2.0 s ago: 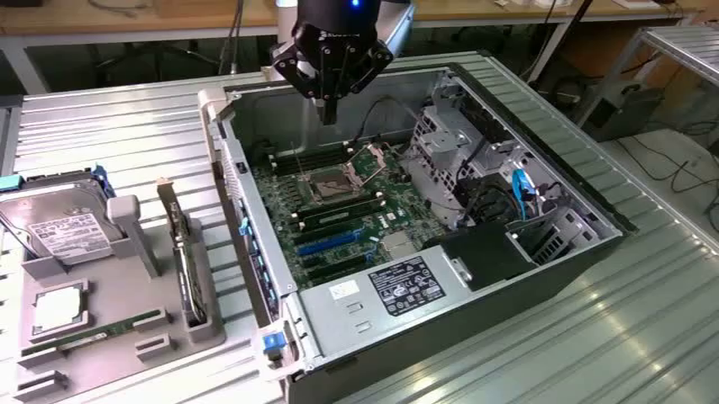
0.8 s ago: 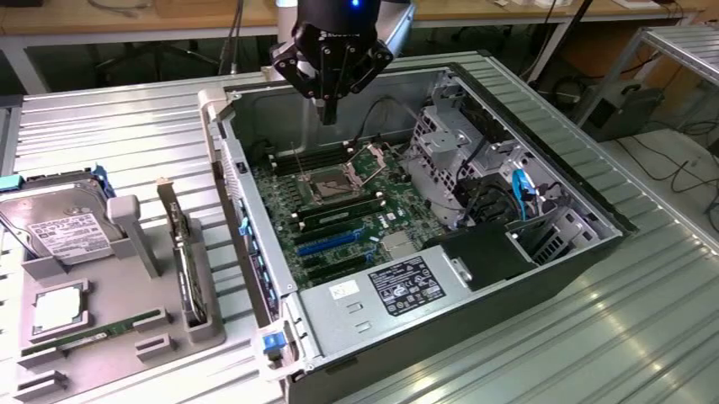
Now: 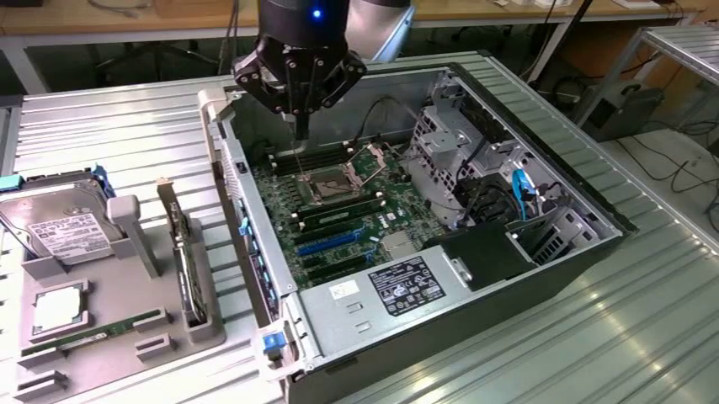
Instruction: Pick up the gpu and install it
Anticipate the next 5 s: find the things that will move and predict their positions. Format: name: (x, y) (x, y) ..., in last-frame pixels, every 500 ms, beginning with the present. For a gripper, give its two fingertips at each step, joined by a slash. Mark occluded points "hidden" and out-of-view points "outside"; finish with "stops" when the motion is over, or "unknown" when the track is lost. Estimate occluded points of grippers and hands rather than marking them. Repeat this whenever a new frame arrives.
gripper: (304, 133)/(303, 133) (291, 141)/(291, 141) (273, 150)/(272, 150) (255, 159)/(254, 159) (230, 169)/(229, 170) (208, 178)/(207, 178) (179, 192)/(179, 192) (164, 201)/(164, 201) stops

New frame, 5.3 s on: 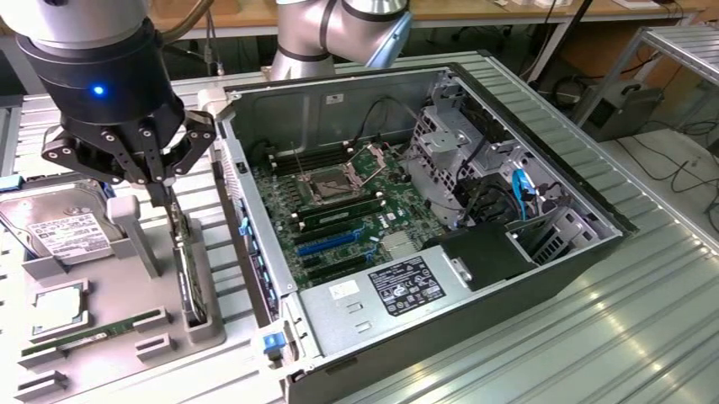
gripper: (164, 201)/(164, 201) (166, 207)/(164, 207) (180, 215)/(152, 220) (181, 221)/(154, 226) (183, 227)/(156, 233) (185, 235)/(159, 240) (188, 242)/(162, 248) (190, 247)/(164, 252) (191, 252)/(166, 257) (193, 256)/(169, 261) (194, 258)/(170, 263)

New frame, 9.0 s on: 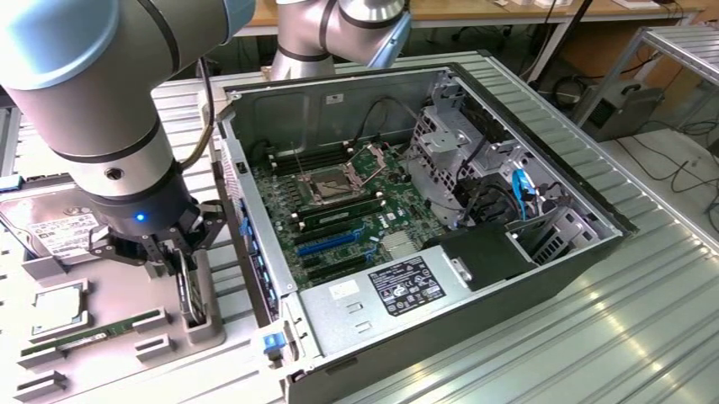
graphics card: (185, 259) (184, 257) (183, 256) (182, 254) (177, 245) (172, 234) (168, 222) (163, 207) (164, 189) (174, 176) (193, 165)
gripper: (190, 265)/(176, 269) (190, 265)/(176, 269) (190, 264)/(175, 268) (188, 261)/(174, 265) (186, 255)/(171, 259) (183, 245)/(167, 249) (178, 231)/(162, 236) (174, 213)/(156, 217) (174, 198)/(156, 202) (180, 183)/(161, 187) (198, 167)/(178, 171)

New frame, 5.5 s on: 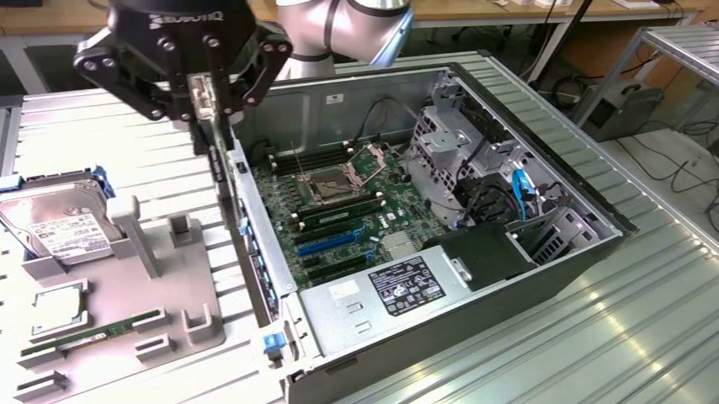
graphics card: (216, 155) (244, 148) (271, 147) (295, 147) (317, 148) (340, 148) (363, 148) (376, 149) (383, 150) stops
gripper: (221, 148)/(201, 152) (246, 141)/(226, 144) (275, 136)/(257, 140) (299, 139)/(282, 142) (320, 140)/(304, 143) (342, 140)/(327, 143) (363, 139)/(350, 142) (382, 141)/(369, 143) (391, 144)/(378, 146) stops

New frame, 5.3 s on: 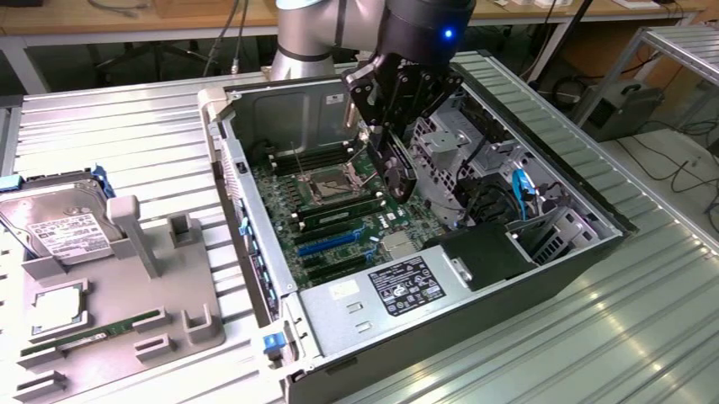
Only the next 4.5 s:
graphics card: (383, 150) (383, 151) (382, 152) (380, 153) (378, 155) (376, 157) (374, 161) (372, 164) (370, 168) (368, 171)
gripper: (391, 144)/(378, 146) (390, 144)/(378, 146) (389, 145)/(378, 149) (388, 146)/(378, 151) (387, 149)/(378, 154) (385, 152)/(378, 159) (383, 157)/(377, 164) (381, 160)/(377, 168) stops

